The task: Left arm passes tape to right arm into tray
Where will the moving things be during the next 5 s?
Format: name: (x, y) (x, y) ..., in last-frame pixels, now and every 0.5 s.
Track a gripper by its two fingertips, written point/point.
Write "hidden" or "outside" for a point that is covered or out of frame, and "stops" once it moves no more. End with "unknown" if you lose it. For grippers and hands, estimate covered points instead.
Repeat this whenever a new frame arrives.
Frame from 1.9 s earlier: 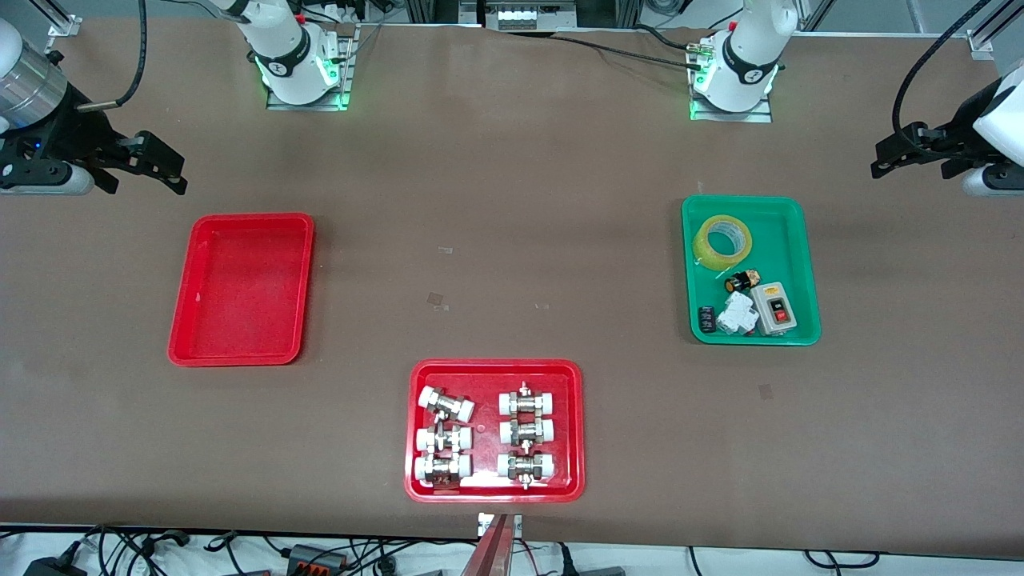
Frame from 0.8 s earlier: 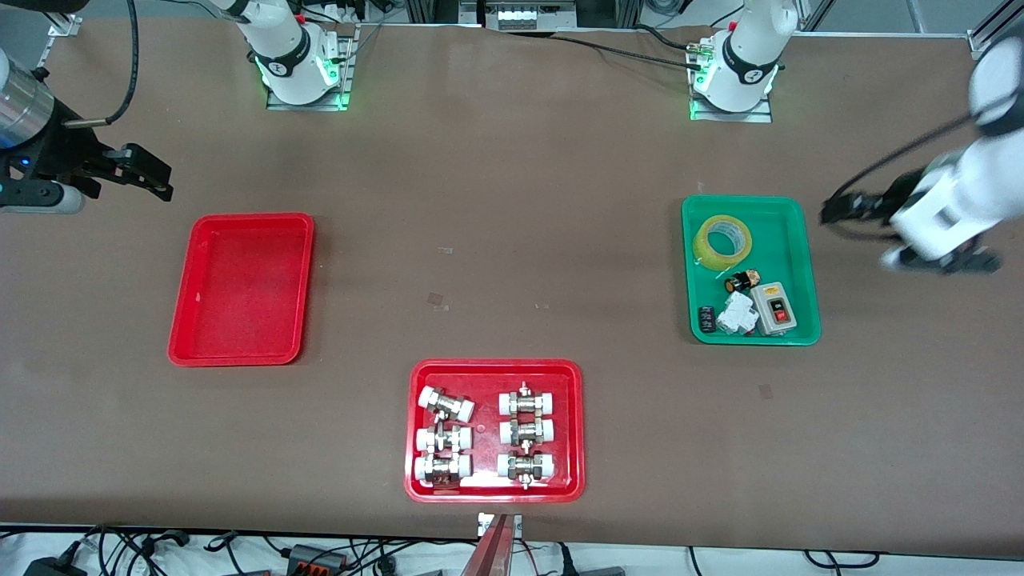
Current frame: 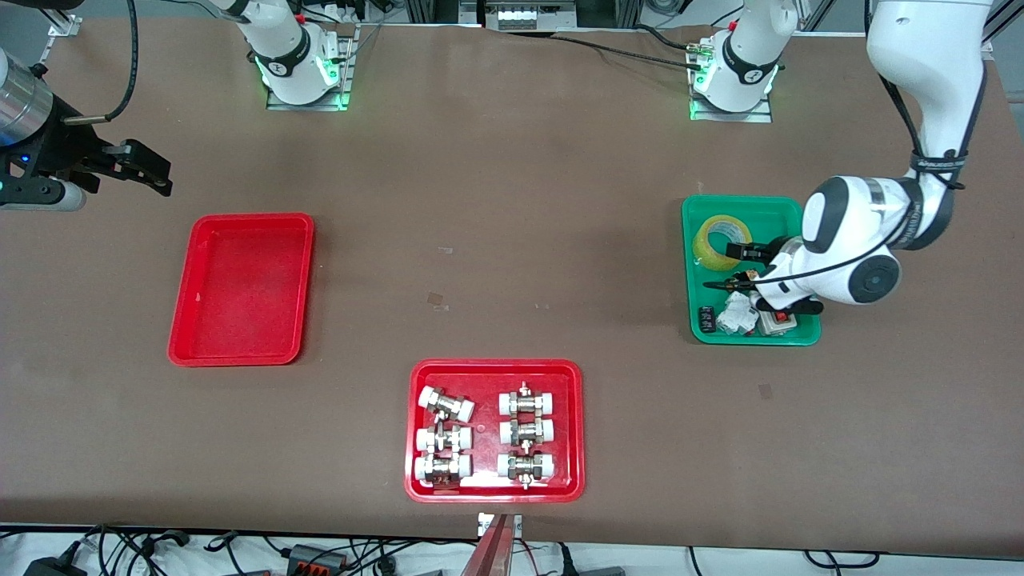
yellow tape roll: (722, 242) (722, 242) (720, 242) (721, 241) (709, 237) (660, 229) (610, 221) (511, 253) (467, 276) (449, 277) (445, 278)
robot's left gripper: (731, 249)/(773, 252) (723, 239)/(762, 242) (731, 240)/(749, 241) (737, 241)/(746, 242) (754, 237)/(764, 237) (740, 241)/(751, 243) (639, 219)/(650, 221) (532, 248)/(543, 248) (487, 266)/(496, 265) (464, 263)/(473, 260) (461, 264)/(471, 261)
robot's right gripper: (99, 187)/(166, 190) (99, 187)/(166, 190) (99, 187)/(166, 190) (99, 187)/(166, 190) (99, 187)/(166, 190) (103, 186)/(170, 188) (103, 185)/(170, 187) (177, 188)/(230, 173) (302, 264)/(334, 252) (375, 298)/(408, 284) (401, 302)/(428, 281)

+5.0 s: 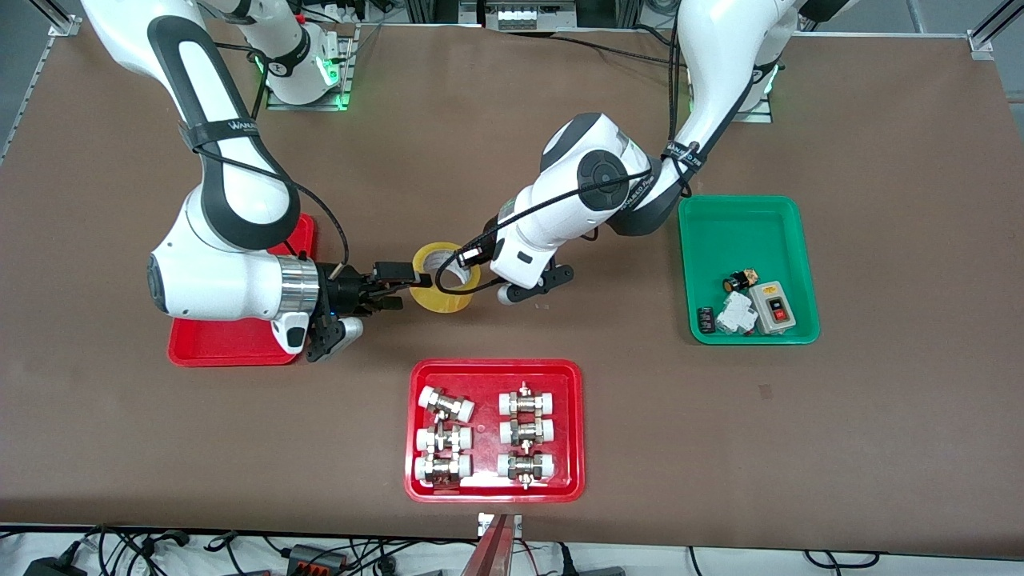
yellow tape roll: (445, 278) (445, 280) (445, 285) (428, 300) (353, 304) (279, 295) (240, 280) (243, 284) (241, 288) stops
robot's left gripper: (461, 264)/(470, 261) (461, 267)/(470, 264) (461, 268)/(470, 265) (469, 292)/(496, 281) (577, 281)/(623, 261) (684, 250)/(737, 243) (811, 231)/(868, 224) (836, 199)/(897, 192) (828, 177)/(891, 172) (828, 185)/(891, 180) (814, 193)/(877, 191)
robot's right gripper: (402, 303)/(429, 282) (420, 300)/(438, 286) (420, 302)/(437, 287) (416, 307)/(432, 293) (348, 317)/(363, 307) (239, 292)/(247, 281) (221, 282)/(227, 271) (209, 300)/(224, 276) (178, 332)/(202, 297) (138, 306)/(189, 275) (112, 242)/(177, 239)

